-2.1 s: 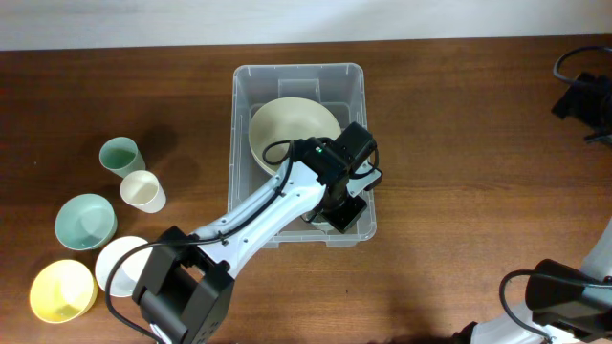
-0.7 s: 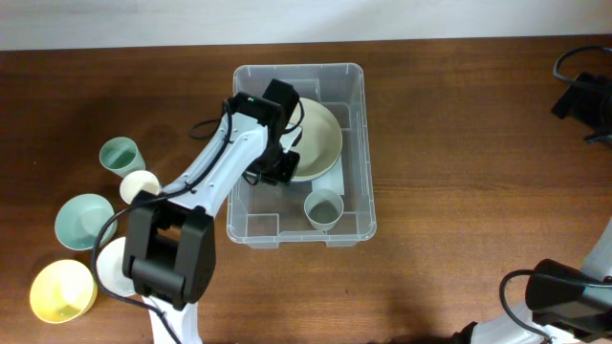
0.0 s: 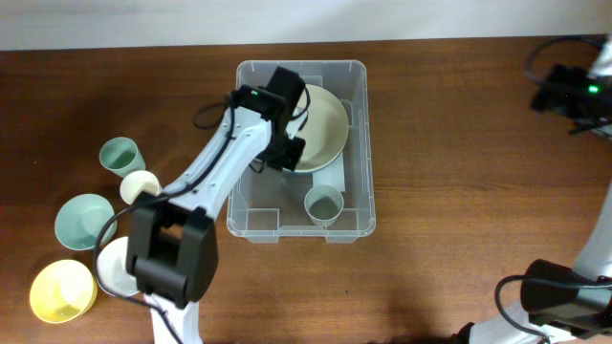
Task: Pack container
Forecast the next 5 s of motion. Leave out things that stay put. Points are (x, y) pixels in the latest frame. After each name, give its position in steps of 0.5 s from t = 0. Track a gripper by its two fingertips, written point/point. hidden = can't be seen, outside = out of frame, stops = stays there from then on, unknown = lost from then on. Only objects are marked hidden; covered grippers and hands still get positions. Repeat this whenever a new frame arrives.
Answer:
green cup: (122, 157) hidden hidden (122, 157) (134, 141) (159, 105) (269, 157) (310, 191) (319, 201) stops
robot's left gripper: (282, 164)/(282, 164) (167, 117)/(187, 117) (95, 142)/(122, 132) (133, 162)/(155, 154) (144, 151)/(144, 151) (180, 100)/(181, 100) (300, 159)/(301, 159) (326, 199)/(327, 199) (330, 200)/(343, 209) (304, 190)/(324, 203) (116, 147)/(157, 137)
robot's right gripper: (533, 100)/(586, 122) (441, 106)/(493, 100) (434, 108)/(486, 100) (434, 108)/(486, 100) (434, 108)/(486, 100) (449, 105)/(502, 101) (466, 104)/(519, 106) stops

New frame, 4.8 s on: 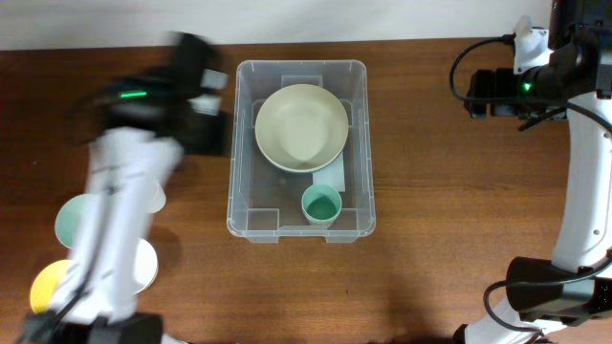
cream cup: (142, 191) (142, 191) (145, 191) (164, 185) (236, 189) (309, 192) (321, 199) stops
robot's left gripper: (174, 138)/(213, 139) (137, 182)/(172, 171) (166, 189)/(169, 188) (176, 158)/(176, 158) (294, 153)/(295, 153) (333, 198)/(333, 198) (315, 196)/(348, 216) (254, 139)/(261, 140) (269, 197)/(269, 197) (294, 208)/(294, 208) (295, 211)/(295, 211)
robot's right gripper: (466, 104)/(519, 106) (466, 104)/(519, 106) (466, 104)/(519, 106) (493, 104)/(548, 112) (503, 104)/(558, 115) stops

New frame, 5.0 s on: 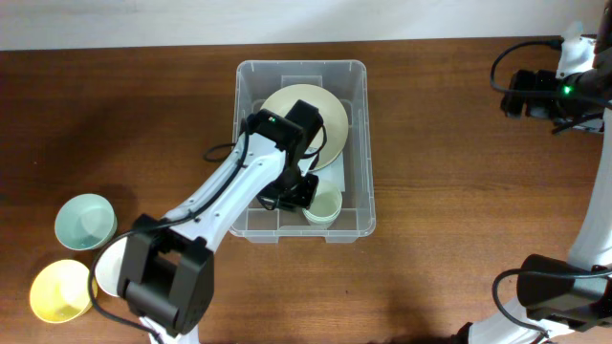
small mint green bowl: (85, 222) (85, 222) (85, 222) (85, 222) (85, 222) (85, 222) (85, 222) (124, 207) (187, 183) (251, 160) (260, 176)
robot's left gripper: (295, 211)/(295, 211) (305, 216)/(305, 216) (299, 210)/(299, 210) (270, 168)/(270, 168) (102, 158)/(114, 154) (88, 218)/(115, 200) (97, 221)/(120, 205) (113, 212)/(113, 212) (158, 122)/(158, 122) (283, 165)/(283, 165) (290, 198)/(290, 198)

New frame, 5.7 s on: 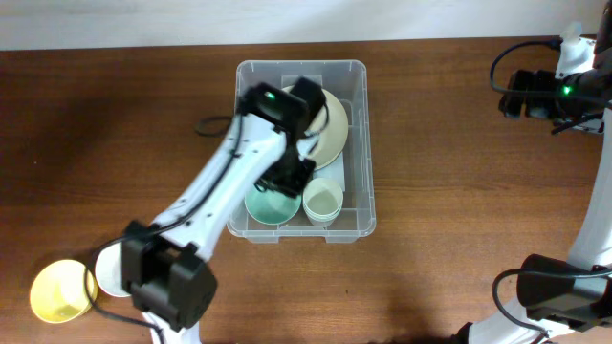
small white bowl: (126, 267) (126, 267) (126, 267) (126, 267) (127, 266) (139, 246) (167, 186) (218, 162) hidden (263, 175) (273, 201)
robot's left gripper: (276, 189)/(293, 196) (97, 175)/(146, 158) (119, 239)/(157, 217) (147, 270)/(174, 253) (154, 257)/(164, 250) (160, 258)/(160, 258) (180, 180)/(180, 180) (261, 161)/(261, 161) (279, 173)/(279, 173) (292, 186)/(292, 186) (291, 188)/(306, 196)
robot's right gripper: (501, 106)/(555, 117) (501, 106)/(555, 117) (500, 105)/(554, 116) (500, 105)/(554, 116) (500, 105)/(554, 116) (499, 105)/(554, 116) (499, 105)/(554, 116) (495, 111)/(547, 123) (493, 114)/(545, 126) (476, 122)/(527, 130) (477, 123)/(529, 130)

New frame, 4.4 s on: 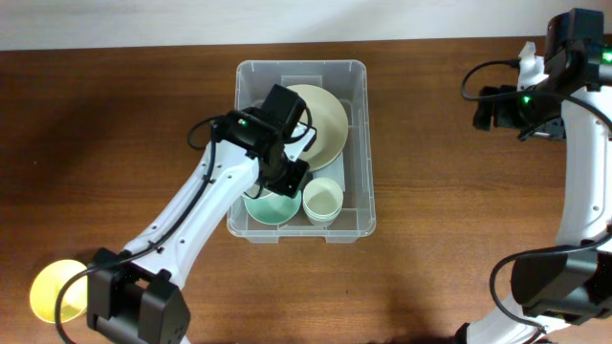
small white bowl: (262, 171) (273, 201) stops
small yellow bowl: (63, 290) (63, 290) (63, 290) (63, 290) (63, 290) (63, 290) (63, 290) (63, 290) (66, 286) (85, 251) (109, 174)
robot's left gripper: (289, 185)/(289, 185) (291, 188)/(306, 196) (240, 158)/(259, 164) (71, 218)/(97, 197) (91, 257)/(121, 229) (80, 274)/(108, 242) (71, 293)/(93, 259) (81, 296)/(101, 265) (93, 280)/(98, 271) (105, 242)/(105, 242) (170, 135)/(170, 135)
robot's right gripper: (476, 122)/(527, 130) (477, 123)/(529, 130) (477, 122)/(529, 130) (467, 128)/(520, 133) (439, 157)/(496, 156) stops

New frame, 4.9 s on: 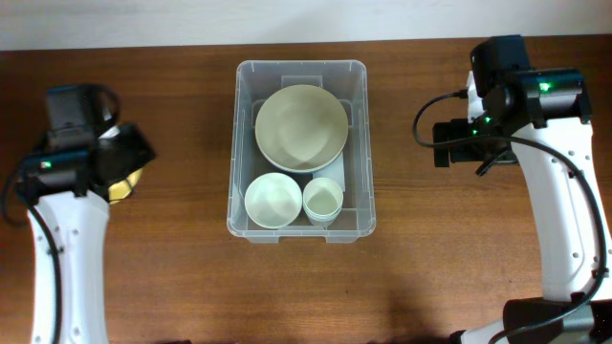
small yellow bowl: (109, 174) hidden (269, 179) (274, 198) stops
robot's left gripper: (139, 148)/(139, 148) (278, 160)/(278, 160) (297, 185)/(297, 185) (278, 178)/(301, 184) (156, 141)/(178, 137) (150, 147)/(152, 146) (153, 152)/(155, 151) (146, 152)/(162, 146) (114, 115)/(169, 104) (115, 116)/(170, 106) (114, 149)/(172, 140)
robot's right gripper: (441, 157)/(498, 156) (441, 157)/(498, 156) (441, 157)/(498, 156) (441, 157)/(498, 156) (464, 132)/(464, 132) (410, 105)/(410, 105) (366, 111)/(366, 111) (372, 111)/(378, 110) (415, 85)/(458, 83) (446, 88)/(495, 87) (479, 107)/(540, 110)

